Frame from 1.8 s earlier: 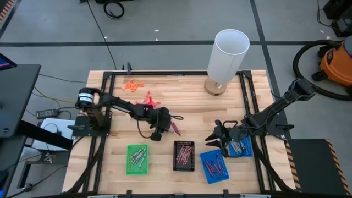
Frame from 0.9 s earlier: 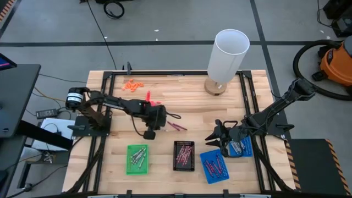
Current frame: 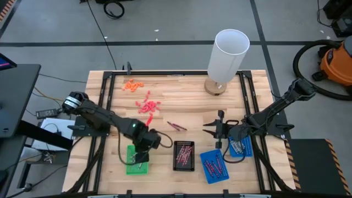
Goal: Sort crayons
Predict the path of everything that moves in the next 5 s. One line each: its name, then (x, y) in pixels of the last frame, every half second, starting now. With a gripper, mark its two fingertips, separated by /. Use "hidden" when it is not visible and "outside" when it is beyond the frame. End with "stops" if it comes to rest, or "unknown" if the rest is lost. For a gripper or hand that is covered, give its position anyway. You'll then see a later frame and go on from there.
robot's left gripper: (145, 148)/(145, 148) (138, 156)/(139, 157) (135, 155)/(135, 155) (135, 153)/(137, 155) (147, 147)/(149, 153) (160, 126)/(160, 132) (173, 119)/(173, 124) (176, 119)/(174, 124) (182, 124)/(180, 129) (181, 123)/(180, 128) (181, 125)/(181, 126)
robot's right gripper: (203, 130)/(203, 125) (198, 116)/(199, 112) (196, 111)/(197, 107) (197, 111)/(198, 108) (197, 116)/(198, 112) (197, 117)/(198, 113) (197, 118)/(198, 115) (198, 121)/(198, 117) stops

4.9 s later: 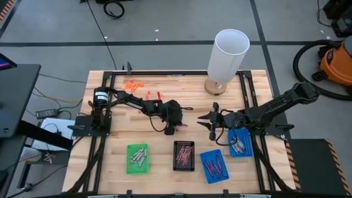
pink crayon: (180, 124) (184, 120) (189, 116) (195, 114) (197, 112) (198, 111) (197, 112) (198, 112) (199, 113) (202, 116) (203, 131)
robot's left gripper: (181, 125)/(181, 126) (182, 121)/(182, 121) (191, 115)/(191, 116) (196, 114)/(196, 114) (199, 111)/(199, 112) (200, 108)/(200, 109) (199, 110)/(199, 111) (200, 110)/(200, 111) (199, 112)/(199, 113) (201, 115)/(200, 123) (195, 124)/(193, 132)
robot's right gripper: (197, 122)/(198, 118) (197, 120)/(198, 116) (195, 113)/(197, 107) (196, 113)/(198, 104) (195, 112)/(197, 104) (203, 113)/(205, 105) (203, 115)/(204, 106) (198, 114)/(199, 106) (198, 111)/(199, 109) (199, 115)/(199, 113) (200, 134)/(200, 132)

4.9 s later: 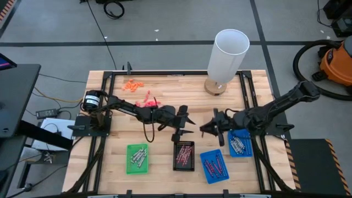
pink crayon: (203, 131) hidden hidden hidden hidden (213, 163) stops
pink crayon: (173, 126) hidden hidden hidden hidden (173, 126) (173, 126) (177, 122) (185, 116) (193, 114) (198, 116)
blue plastic basket: (215, 166) (215, 164) (215, 163) (216, 161) stops
robot's left gripper: (196, 124)/(194, 132) (194, 126)/(192, 133) (185, 128)/(183, 135) (181, 128)/(179, 134) (176, 125)/(174, 131) (173, 122)/(171, 127) (170, 125)/(170, 125) (174, 121)/(174, 121) (183, 116)/(183, 116) (191, 112)/(191, 112) (198, 110)/(198, 111)
robot's right gripper: (200, 129)/(200, 128) (202, 154)/(201, 152) (209, 170)/(209, 168) (210, 169)/(210, 167) (210, 167)/(209, 164) (210, 165)/(210, 163) (209, 156)/(209, 154) (205, 144)/(204, 141) (200, 122)/(201, 117) (200, 113)/(202, 106) (200, 110)/(202, 102)

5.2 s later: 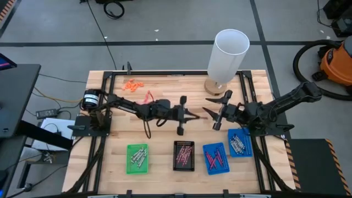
pink crayon: (200, 117) (200, 131) (207, 144) (216, 154) (216, 157) (215, 156) (215, 155) (214, 153) stops
robot's left gripper: (199, 116)/(199, 117) (200, 130)/(200, 131) (206, 144)/(205, 144) (218, 155)/(218, 155) (214, 154)/(214, 155) (211, 153)/(211, 154) (212, 151)/(210, 154) (209, 138)/(207, 142) (201, 131)/(200, 135) (199, 116)/(198, 120) (193, 103)/(193, 107)
robot's right gripper: (202, 107)/(205, 99) (206, 103)/(209, 95) (207, 102)/(210, 94) (210, 102)/(214, 94) (214, 104)/(218, 95) (214, 104)/(218, 95) (214, 105)/(218, 96) (215, 105)/(219, 97) (217, 107)/(220, 99) stops

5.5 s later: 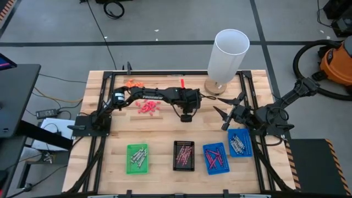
robot's left gripper: (192, 107)/(192, 109) (180, 121)/(180, 121) (179, 123)/(178, 123) (172, 117)/(172, 118) (164, 112)/(165, 113) (157, 108)/(157, 108) stops
robot's right gripper: (213, 106)/(217, 99) (212, 114)/(215, 105) (212, 111)/(216, 103) (202, 99)/(206, 92) (195, 91)/(199, 85) (184, 84)/(189, 80) (182, 82)/(187, 79) (183, 80)/(188, 77) (181, 79)/(185, 76) (173, 80)/(178, 76) (174, 79)/(178, 76)

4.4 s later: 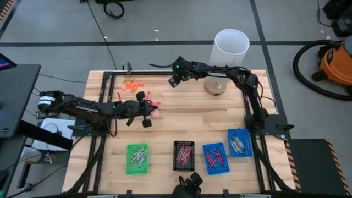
robot's left gripper: (158, 107)/(158, 107) (158, 107)/(158, 108) (158, 107)/(158, 107) (158, 107)/(158, 107) (160, 105)/(160, 106) (161, 103)/(161, 104) (161, 104)/(161, 104) (161, 105)/(161, 105) (162, 101)/(162, 101) (166, 94)/(166, 94) (172, 89)/(172, 89)
robot's right gripper: (174, 79)/(179, 76) (174, 80)/(178, 76) (175, 77)/(180, 74) (174, 78)/(179, 76) (173, 77)/(177, 75) (170, 79)/(173, 77) (176, 82)/(180, 80) (179, 80)/(183, 78) (173, 87)/(177, 84) (183, 84)/(186, 79) (191, 88)/(194, 83)

